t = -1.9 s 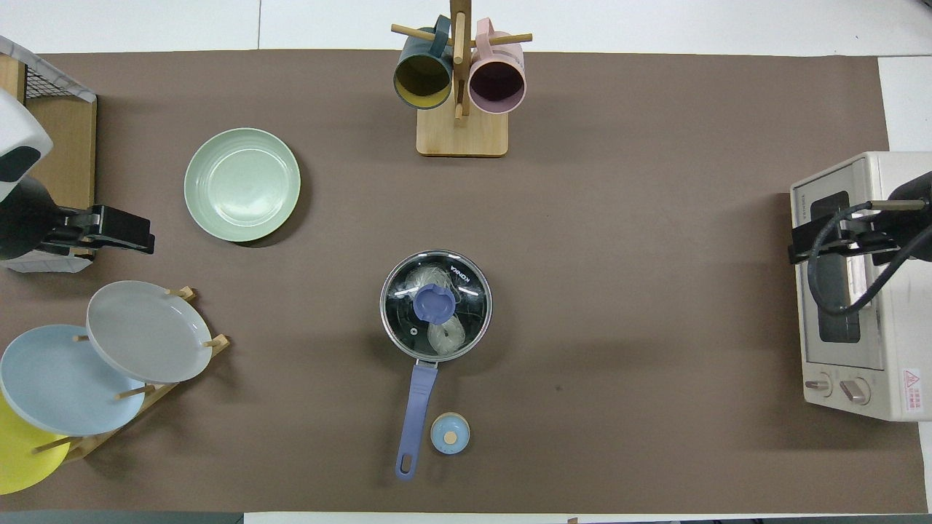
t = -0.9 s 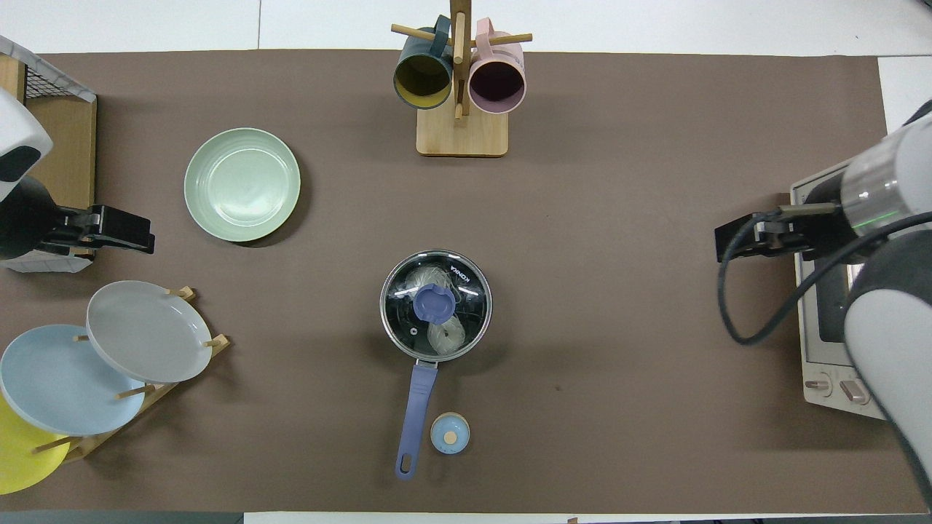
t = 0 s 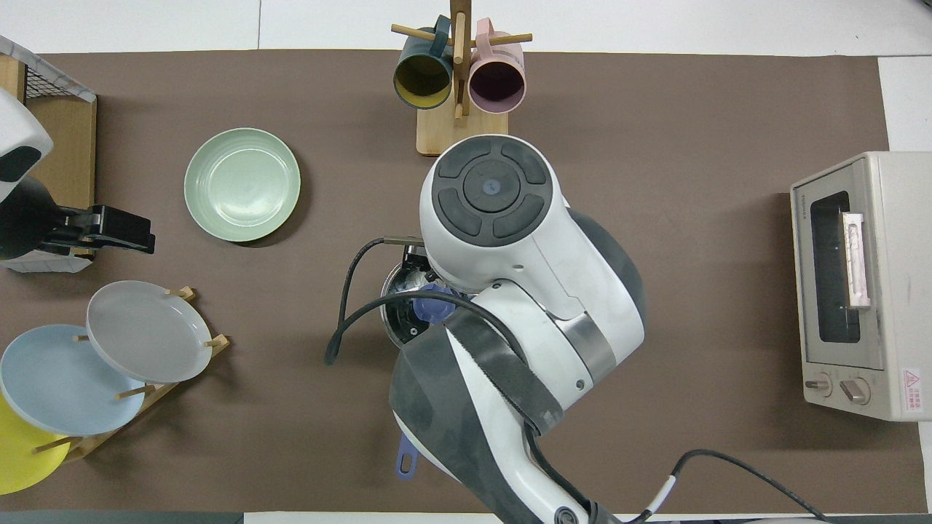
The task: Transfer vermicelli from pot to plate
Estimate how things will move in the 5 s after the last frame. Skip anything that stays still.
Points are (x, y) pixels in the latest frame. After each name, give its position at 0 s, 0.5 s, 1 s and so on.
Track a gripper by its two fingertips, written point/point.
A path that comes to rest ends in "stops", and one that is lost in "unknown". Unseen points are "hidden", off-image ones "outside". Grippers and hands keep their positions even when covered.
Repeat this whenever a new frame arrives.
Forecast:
glass lid with blue knob: (435, 304) (435, 304) hidden hidden hidden hidden hidden (540, 231) (596, 215) (646, 215) (652, 232)
robot's left gripper: (143, 242)/(63, 244) (143, 242)/(63, 244) (143, 242)/(63, 244) (143, 242)/(63, 244) (143, 242)/(63, 244) (143, 242)/(63, 244) (143, 241)/(63, 244) (147, 239)/(67, 240) (308, 255)/(236, 257) (449, 294)/(391, 295) (455, 299)/(401, 299)
robot's right gripper: (506, 277)/(438, 267) (470, 298)/(408, 291) (467, 305)/(409, 300) (462, 314)/(406, 310) (460, 310)/(415, 307) (457, 309)/(418, 307) (455, 301)/(415, 298) (524, 253)/(482, 255) (630, 206)/(589, 213) (679, 209)/(642, 219) (680, 227)/(646, 236)

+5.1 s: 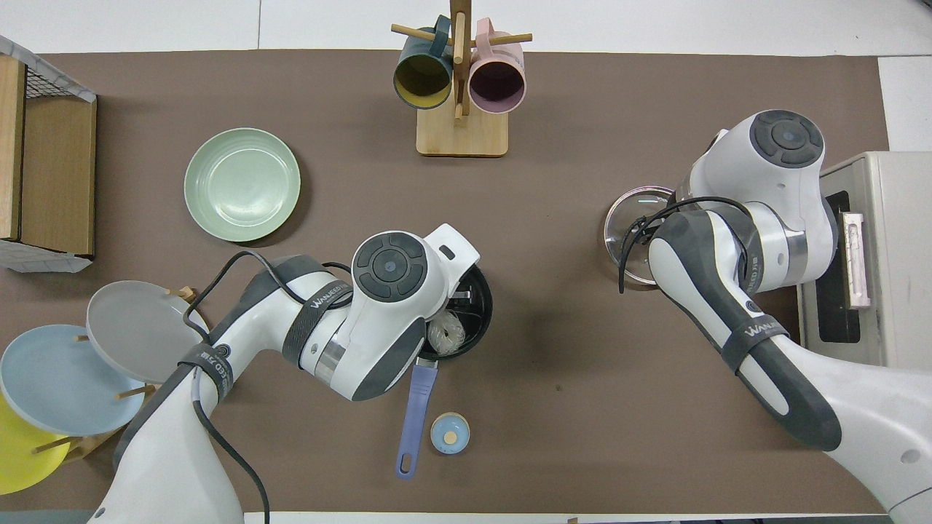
white vermicelli bundle: (437, 309) (437, 309) (433, 307) (402, 299) (303, 242) (233, 186) (250, 179) (244, 184) stops
robot's left gripper: (455, 298)/(402, 299) (456, 297)/(410, 298) (433, 290)/(421, 290) (394, 270)/(383, 271) (292, 208)/(280, 211) (211, 161)/(200, 164) (240, 158)/(230, 160) (237, 163)/(228, 163) (232, 163)/(218, 163) (183, 157)/(120, 158) (106, 219)/(29, 223)
robot's right gripper: (680, 229)/(645, 237) (678, 232)/(641, 241) (707, 215)/(652, 229) (782, 207)/(713, 222) (844, 239)/(763, 250) (840, 236)/(760, 246) (816, 229)/(740, 239) (845, 241)/(766, 248) (852, 242)/(772, 249) (873, 239)/(793, 242) (866, 238)/(787, 241)

